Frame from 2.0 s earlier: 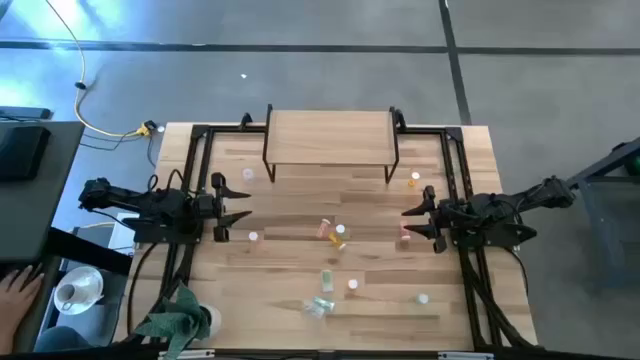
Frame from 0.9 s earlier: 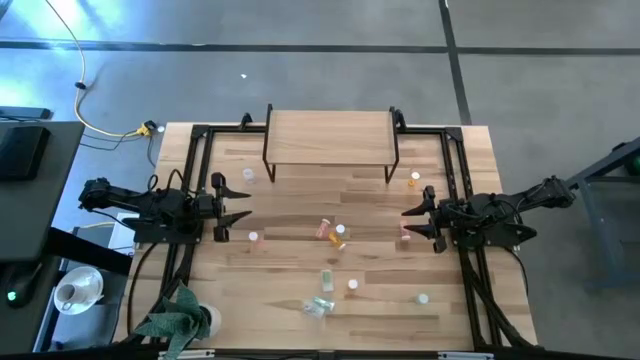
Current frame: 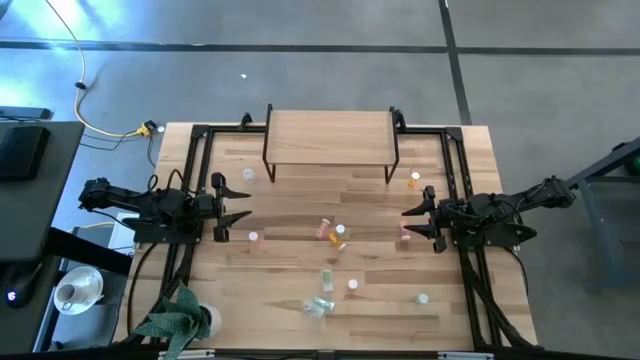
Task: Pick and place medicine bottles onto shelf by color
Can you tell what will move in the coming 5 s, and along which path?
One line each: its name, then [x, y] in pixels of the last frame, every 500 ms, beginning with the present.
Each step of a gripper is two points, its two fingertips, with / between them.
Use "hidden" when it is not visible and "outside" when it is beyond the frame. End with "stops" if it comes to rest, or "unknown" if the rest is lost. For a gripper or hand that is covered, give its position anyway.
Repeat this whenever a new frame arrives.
robot's left gripper: [252, 198]/[252, 212] [252, 198]/[252, 212] [252, 198]/[252, 212] [252, 198]/[252, 212] [252, 198]/[252, 212] [251, 197]/[252, 212] [252, 201]/[252, 218] [255, 211]/[252, 226] [254, 206]/[253, 221] [254, 218]/[253, 233] [254, 228]/[253, 242]

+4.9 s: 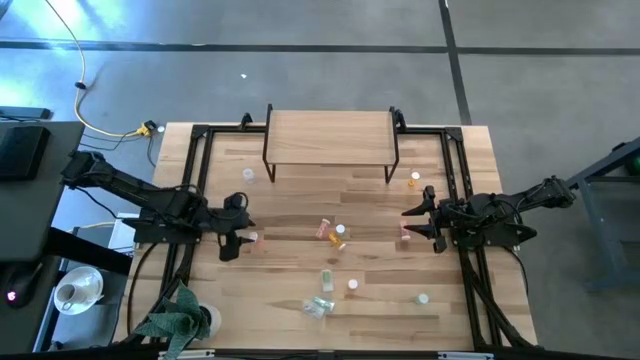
pink medicine bottle: [254, 239] [254, 239] [254, 239] [257, 237] [277, 196] [278, 113] [279, 99] [288, 112] [286, 113] [289, 117] [290, 119]
robot's left gripper: [254, 227]/[253, 241] [253, 227]/[253, 241] [256, 228]/[256, 240] [260, 232]/[260, 238] [282, 188]/[283, 195] [280, 105]/[284, 112] [283, 100]/[288, 104] [283, 114]/[288, 118] [280, 115]/[284, 120] [286, 115]/[290, 119] [287, 116]/[292, 120]

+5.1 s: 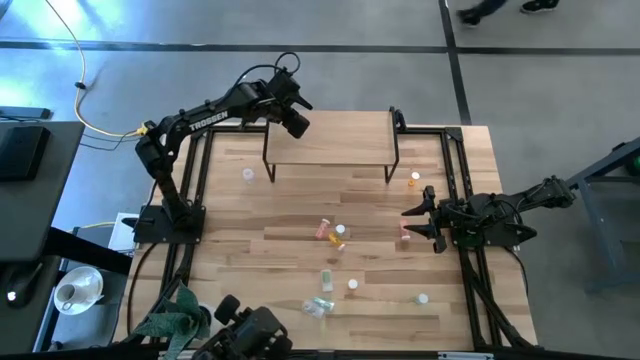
robot's left gripper: [287, 117]/[292, 121] [285, 115]/[294, 123] [285, 104]/[294, 111] [287, 110]/[294, 119] [294, 150]/[297, 161] [302, 186]/[303, 198] [301, 214]/[300, 226] [302, 214]/[300, 226] [301, 214]/[300, 226] [300, 219]/[299, 231] [300, 221]/[298, 233]
robot's right gripper: [403, 226]/[401, 215] [403, 226]/[401, 215] [403, 226]/[401, 215] [403, 226]/[401, 215] [403, 226]/[401, 215] [403, 227]/[401, 216] [409, 222]/[406, 211] [419, 213]/[415, 196] [389, 238]/[386, 222] [371, 271]/[366, 255] [358, 282]/[353, 267]

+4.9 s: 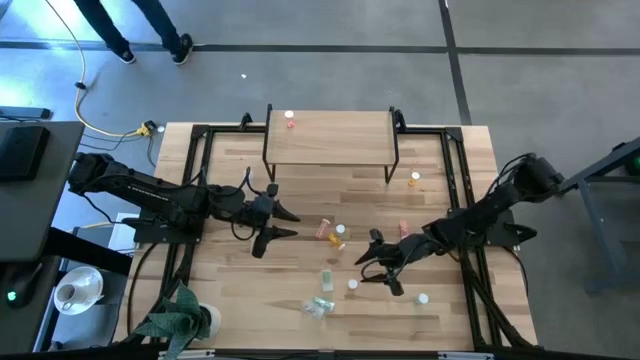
orange medicine bottle: [352, 285] [352, 285] [352, 285] [352, 285] [352, 285] [352, 285] [352, 285] [347, 260] [359, 169] [365, 151] [371, 133]
robot's right gripper: [360, 281]/[355, 265] [356, 291]/[351, 275] [354, 292]/[349, 276] [349, 297]/[344, 283] [350, 295]/[346, 282] [352, 291]/[348, 278] [352, 288]/[350, 281] [346, 270]/[344, 262] [357, 168]/[360, 161] [377, 111]/[383, 107] [372, 117]/[377, 113]

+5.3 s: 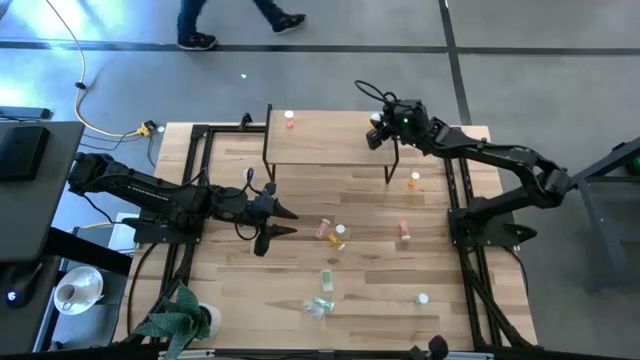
robot's left gripper: [298, 219]/[297, 230] [298, 219]/[297, 230] [298, 219]/[297, 230] [298, 219]/[297, 231] [297, 220]/[296, 231] [297, 219]/[296, 231] [311, 219]/[309, 237] [325, 219]/[325, 236] [340, 222]/[340, 238] stops
robot's right gripper: [371, 121]/[376, 117] [373, 125]/[378, 121] [372, 126]/[379, 121] [372, 119]/[380, 112] [374, 144]/[381, 135] [374, 182]/[378, 172] [369, 185]/[374, 174] [370, 186]/[376, 175] [368, 198]/[373, 186] stops

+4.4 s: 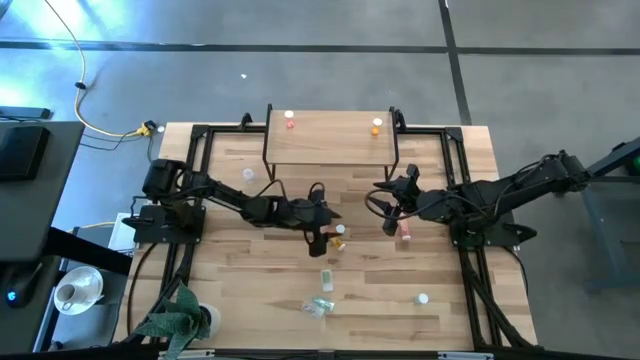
clear medicine bottle: [340, 232] [340, 232] [340, 232] [340, 232] [340, 231] [342, 223] [328, 174] [315, 126] [315, 118] [314, 122] [314, 123]
robot's left gripper: [341, 218]/[341, 234] [341, 218]/[343, 233] [340, 220]/[341, 235] [341, 222]/[342, 235] [341, 225]/[342, 232] [343, 222]/[343, 229] [331, 170]/[333, 178] [313, 112]/[319, 117] [313, 111]/[319, 116] [309, 117]/[315, 120] [308, 117]/[314, 120]

